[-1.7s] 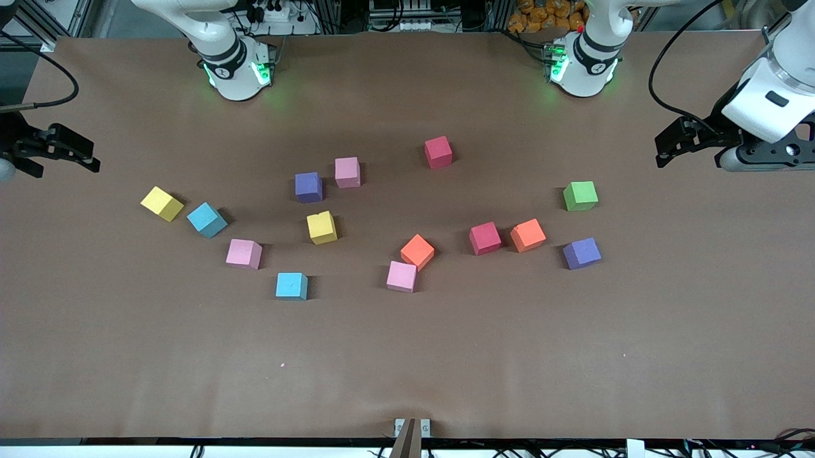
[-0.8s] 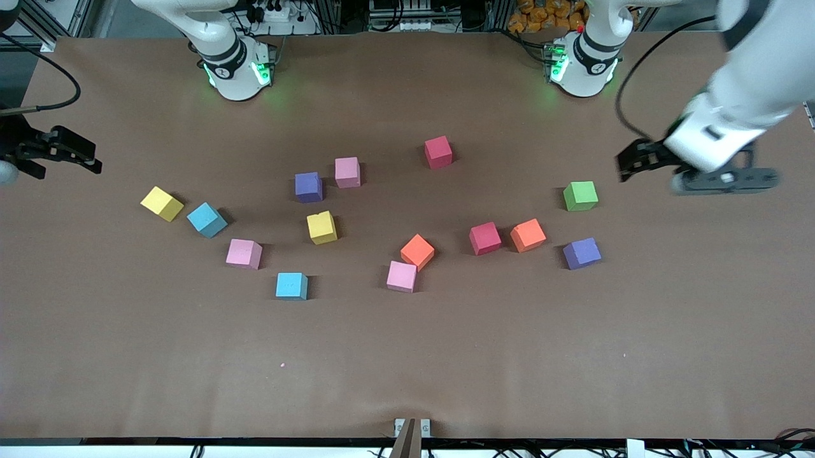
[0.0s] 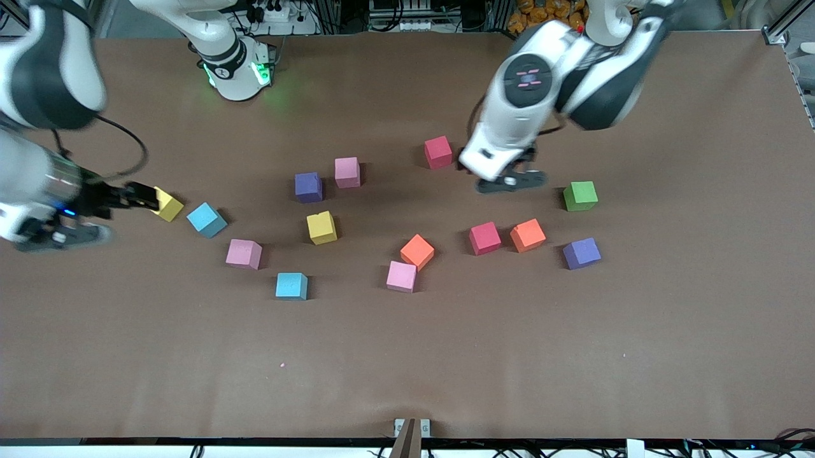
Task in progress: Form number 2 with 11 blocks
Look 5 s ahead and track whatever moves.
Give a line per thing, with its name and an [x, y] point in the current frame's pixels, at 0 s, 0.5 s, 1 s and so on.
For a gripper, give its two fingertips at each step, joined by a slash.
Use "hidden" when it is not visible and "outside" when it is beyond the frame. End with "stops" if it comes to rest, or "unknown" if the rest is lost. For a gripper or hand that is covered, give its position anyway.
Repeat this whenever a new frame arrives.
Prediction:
red cube: [438, 151] hidden hidden [438, 151] [438, 151] [438, 151] hidden hidden hidden hidden [416, 144]
robot's left gripper: [468, 171]/[508, 165] [430, 158]/[464, 151] [423, 152]/[454, 144] [420, 151]/[451, 143] [419, 154]/[449, 146] [425, 156]/[448, 150] [425, 157]/[445, 153] [413, 151]/[433, 149] [407, 145]/[426, 144] [403, 146]/[431, 144] [399, 155]/[430, 149]
robot's right gripper: [116, 216]/[161, 208] [193, 235]/[233, 222] [232, 225]/[269, 208] [239, 206]/[276, 187] [271, 209]/[305, 191] [276, 202]/[307, 187] [284, 191]/[314, 178] [291, 187]/[320, 175] [287, 187]/[317, 178] [298, 180]/[329, 173] [313, 173]/[344, 167]

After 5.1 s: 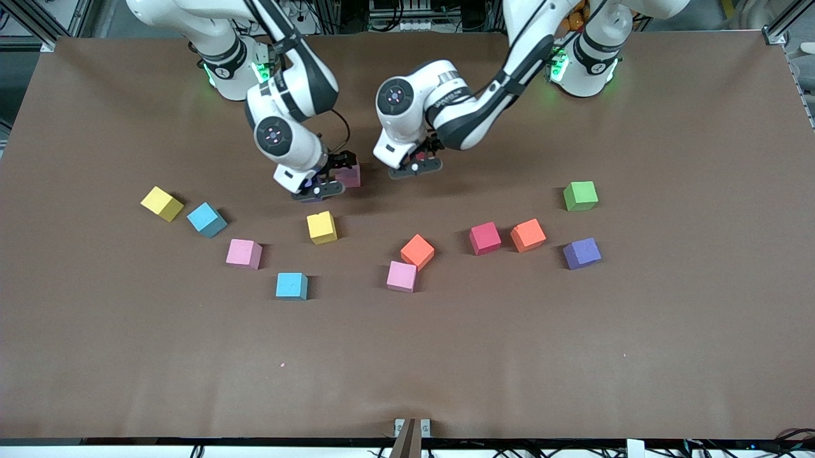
pink cube: [348, 172] [348, 172] [350, 171] [353, 171] hidden [371, 159] [376, 152] [386, 147] [391, 147] stops
robot's left gripper: [400, 159]/[431, 152] [431, 206]/[464, 196] [451, 233]/[483, 221] [460, 247]/[493, 238] [467, 245]/[500, 237] [469, 242]/[502, 234] [472, 241]/[500, 231] [480, 242]/[498, 234] [485, 246]/[503, 236] [479, 243]/[494, 229] [471, 238]/[481, 220]
robot's right gripper: [318, 172]/[349, 166] [329, 172]/[360, 165] [331, 175]/[361, 169] [343, 172]/[362, 167] [357, 162]/[373, 152] [358, 163]/[369, 148] [367, 159]/[371, 142] [383, 155]/[384, 139] [386, 158]/[387, 142] stops

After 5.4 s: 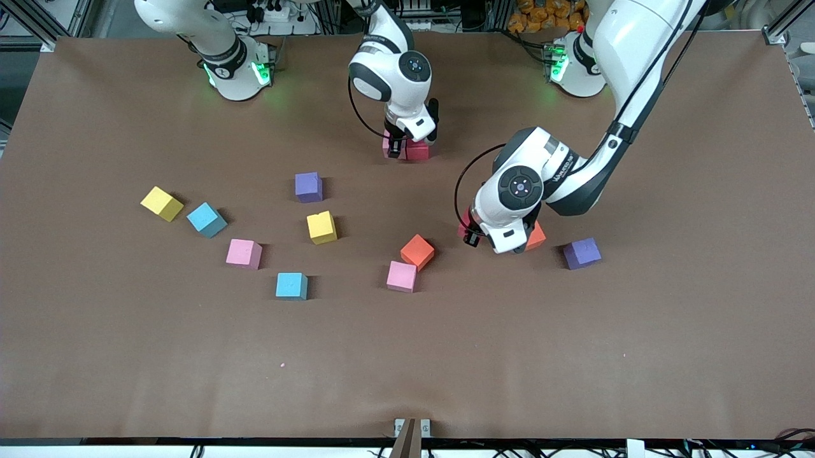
red cube: [474, 229] [473, 225] [471, 219] [463, 210] [455, 200] [450, 179] [448, 162] [446, 153] [442, 148] [439, 143] [438, 141]
yellow cube: [322, 228] [322, 228] [322, 228] [322, 228] [322, 228] [322, 228] [322, 228] [324, 227] [329, 226] [333, 224] [344, 219]
robot's left gripper: [469, 233]/[476, 214] [469, 231]/[475, 212] [469, 228]/[472, 208] [461, 220]/[462, 201] [453, 207]/[453, 189] [450, 187]/[450, 169] [446, 168]/[445, 150] [441, 160]/[441, 143] [437, 154]/[437, 137] [436, 153]/[436, 134] [434, 152]/[434, 123]
robot's right gripper: [391, 155]/[392, 139] [392, 159]/[394, 132] [390, 152]/[393, 124] [357, 185]/[369, 156] [312, 229]/[337, 206] [303, 240]/[334, 228] [310, 236]/[342, 227] [307, 239]/[339, 230] [308, 238]/[336, 231] [322, 231]/[341, 226] [333, 225]/[352, 220]

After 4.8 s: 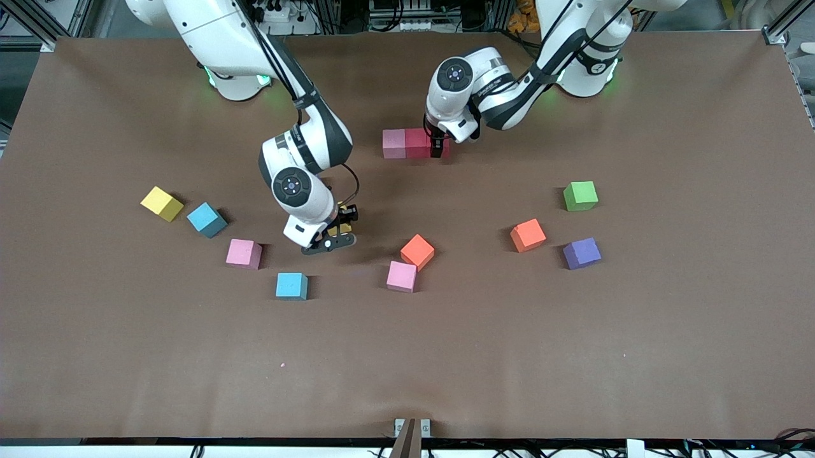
yellow cube: [337, 223] [354, 213] [375, 201] [405, 185] [426, 173] [431, 168] [436, 163] stops
orange cube: [527, 235] [527, 235] [527, 235] [527, 235] [527, 235] [527, 235] [527, 235] [527, 235] [527, 235] [525, 235] [511, 234]
robot's left gripper: [433, 151]/[434, 123] [436, 155]/[435, 126] [440, 163]/[442, 133] [461, 192]/[468, 163] [483, 219]/[498, 191] [495, 238]/[517, 214] [509, 240]/[535, 220] [514, 242]/[542, 225] [516, 244]/[545, 227] [522, 246]/[540, 234] [510, 244]/[526, 235]
robot's right gripper: [328, 228]/[347, 223] [346, 216]/[366, 212] [363, 206]/[382, 203] [393, 192]/[412, 190] [420, 178]/[438, 176] [427, 173]/[445, 170] [429, 171]/[447, 168] [431, 168]/[449, 165] [429, 168]/[451, 164] [430, 169]/[461, 164] [409, 181]/[443, 179]

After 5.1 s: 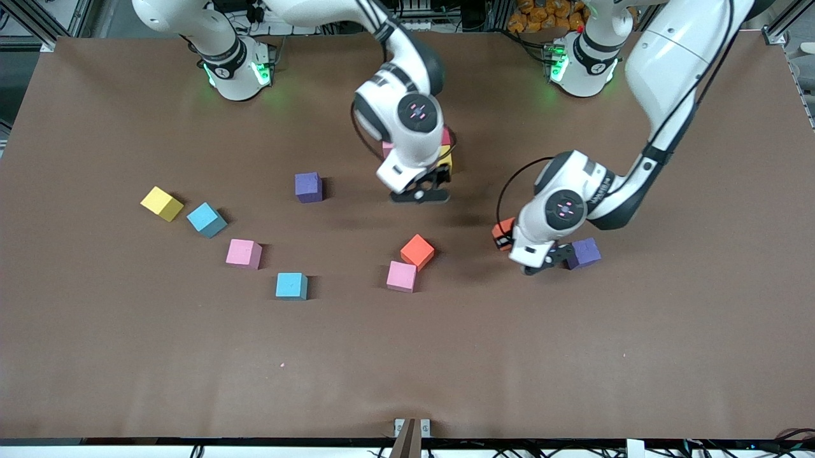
orange cube: [508, 234] [475, 218] hidden [452, 198] [445, 192] [441, 187] stops
robot's left gripper: [502, 241]/[519, 233] [465, 222]/[483, 217] [450, 211]/[469, 208] [440, 203]/[459, 200] [434, 196]/[453, 194] [430, 190]/[448, 189] [431, 188]/[449, 187] [422, 188]/[454, 184] [420, 199]/[453, 195] [432, 227]/[467, 224] [430, 244]/[466, 248]
robot's right gripper: [398, 188]/[433, 187] [336, 216]/[371, 213] [308, 201]/[341, 196] [299, 195]/[331, 189] [292, 196]/[323, 190] [288, 198]/[319, 192] [288, 197]/[319, 190] [287, 194]/[317, 187] [293, 189]/[318, 183] [304, 192]/[322, 184] [335, 189]/[348, 175]

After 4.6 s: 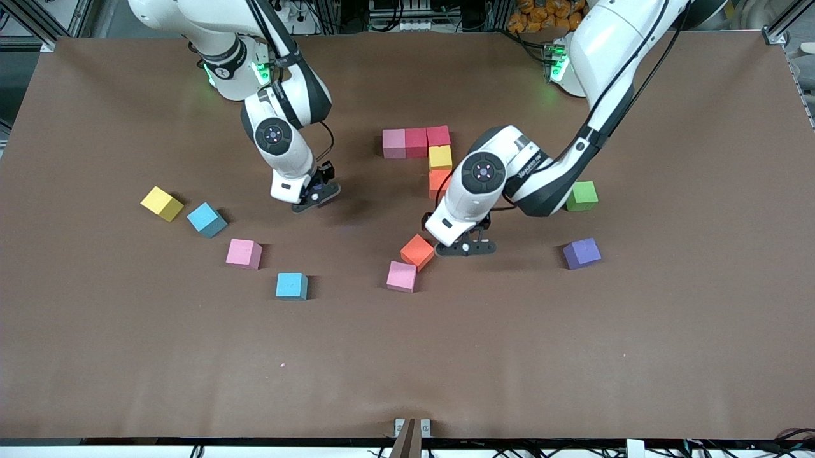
purple cube: hidden hidden hidden [394, 196] [406, 190] [413, 184] stops
robot's left gripper: [433, 231]/[468, 230] [430, 247]/[465, 252] [418, 254]/[452, 263] [414, 257]/[448, 267] [408, 252]/[440, 266] [405, 250]/[436, 264] [404, 250]/[435, 264] [399, 246]/[430, 261] [401, 245]/[431, 260] [407, 251]/[426, 261] [420, 256]/[440, 265]
robot's right gripper: [307, 194]/[324, 185] [345, 188]/[357, 173] [373, 199]/[382, 183] [391, 202]/[397, 186] [404, 198]/[406, 181] [411, 195]/[412, 178] [412, 196]/[413, 180] [414, 196]/[414, 180] [415, 199]/[415, 174] [415, 199]/[415, 170] [411, 198]/[411, 169]

